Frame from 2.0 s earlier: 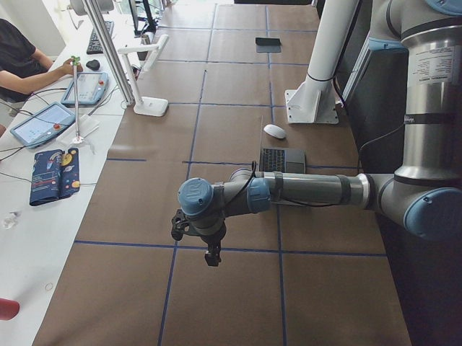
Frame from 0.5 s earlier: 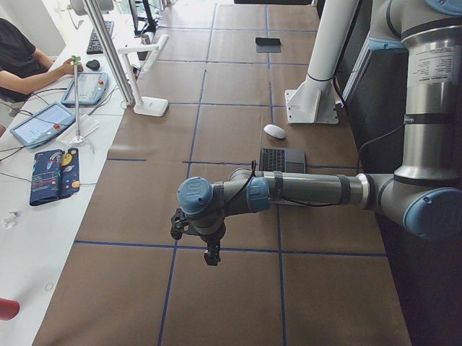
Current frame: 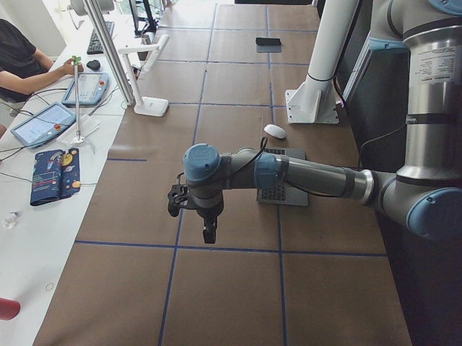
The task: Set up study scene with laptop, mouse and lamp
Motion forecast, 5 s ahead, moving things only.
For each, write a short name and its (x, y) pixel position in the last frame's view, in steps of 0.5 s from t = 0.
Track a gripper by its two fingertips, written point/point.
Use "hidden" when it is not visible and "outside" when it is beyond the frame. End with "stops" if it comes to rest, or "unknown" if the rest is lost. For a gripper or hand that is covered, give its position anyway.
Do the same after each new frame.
grey open laptop: (279, 172) (279, 172) (279, 172) (279, 172) (279, 172) (279, 172) (279, 172) (279, 172) (277, 174) (275, 177) (254, 172)
robot's left gripper: (214, 238)/(216, 212) (234, 192)/(228, 169) (258, 152)/(243, 136) (262, 144)/(243, 133) (265, 143)/(246, 134) (265, 143)/(245, 135) (266, 145)/(246, 138) (270, 149)/(250, 143) (270, 152)/(255, 147) (262, 150)/(259, 150) (246, 146)/(245, 146)

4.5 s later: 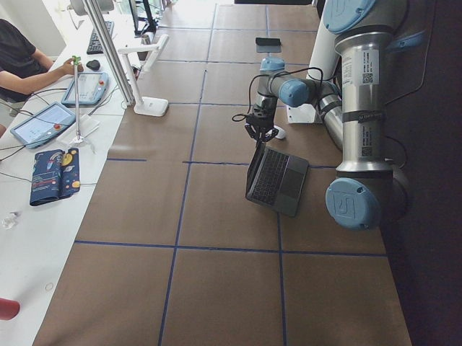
grey open laptop: (274, 177) (252, 171) (230, 165) (217, 149) (212, 131) (212, 122) (212, 112) (213, 108) stops
robot's left gripper: (261, 150)/(259, 149) (244, 146)/(242, 145) (212, 136)/(211, 136) (195, 120)/(194, 119) (198, 102)/(197, 101) (197, 87)/(196, 87) (195, 86)/(194, 86) (198, 84)/(197, 84) (199, 83)/(198, 83) (201, 83)/(196, 82) (209, 86)/(195, 81)

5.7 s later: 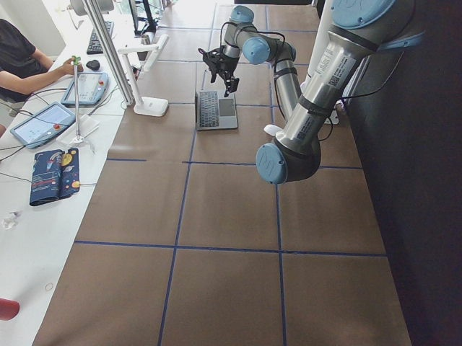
robot's left gripper: (226, 97)/(213, 84) (232, 104)/(223, 91) (238, 103)/(230, 90) (244, 103)/(235, 89) stops
robot's right gripper: outside (233, 1)/outside (243, 17)/(245, 13) (254, 32)/(256, 27) (260, 38)/(261, 32) (265, 41)/(266, 35) (268, 42)/(269, 36) (269, 42)/(269, 38) (272, 38)/(272, 37) (270, 38)/(270, 38) (259, 47)/(259, 47)

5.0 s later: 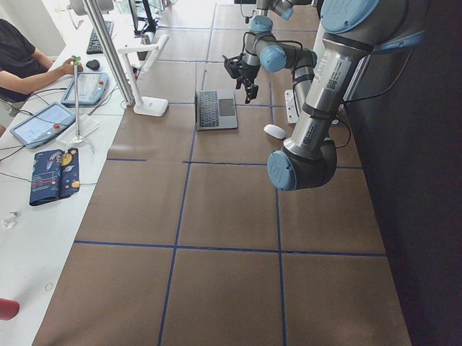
black mouse pad: hidden hidden (232, 72) (225, 76) (223, 78) (220, 79) stops
robot's left gripper: (247, 103)/(238, 90) (246, 103)/(237, 90) (245, 103)/(237, 89) (245, 102)/(237, 88) (245, 101)/(236, 88) (245, 101)/(236, 88) (251, 106)/(244, 93) (265, 117)/(261, 104) (271, 125)/(270, 111) (273, 129)/(274, 115) (274, 134)/(275, 120)
robot's right gripper: (258, 48)/(258, 48) (245, 59)/(245, 59) (234, 69)/(234, 68) (226, 71)/(226, 71) (222, 74)/(222, 73) (219, 71)/(219, 67) (215, 59)/(216, 53) (214, 42)/(214, 35) (216, 25)/(215, 17) (217, 19)/(215, 11) (217, 19)/(216, 11)

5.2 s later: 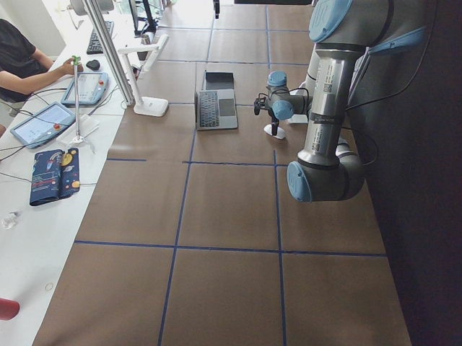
white computer mouse: (274, 131) (274, 131) (274, 130) (274, 129) (271, 124) (262, 111) (249, 95) (237, 79) (226, 69) (221, 74) (221, 77)
robot's left gripper: (274, 135)/(276, 121) (275, 137)/(276, 124) (275, 137)/(276, 124) (275, 136)/(276, 126) (275, 132)/(276, 123) (266, 121)/(267, 113) (250, 101)/(251, 93) (236, 81)/(236, 73) (227, 74)/(227, 66) (222, 80)/(223, 72) (222, 82)/(222, 74)
robot's right gripper: (217, 19)/(216, 11) (217, 19)/(216, 11) (217, 19)/(216, 11) (217, 19)/(216, 11) (217, 18)/(215, 10) (217, 18)/(216, 10) (218, 15)/(216, 7) (222, 10)/(219, 3) stops

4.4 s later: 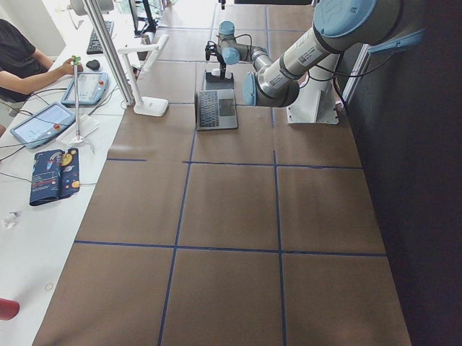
robot's left gripper: (223, 78)/(223, 70) (222, 82)/(222, 74) (222, 82)/(222, 73) (218, 80)/(217, 68) (214, 85)/(212, 73) (220, 103)/(220, 89) (222, 133)/(224, 117) (204, 179)/(209, 160) (207, 243)/(211, 218) (217, 260)/(218, 233) (213, 257)/(214, 230)
robot's right gripper: (223, 10)/(220, 3) (223, 9)/(220, 2) (223, 8)/(220, 2) (224, 8)/(221, 2) (230, 5)/outside outside stops

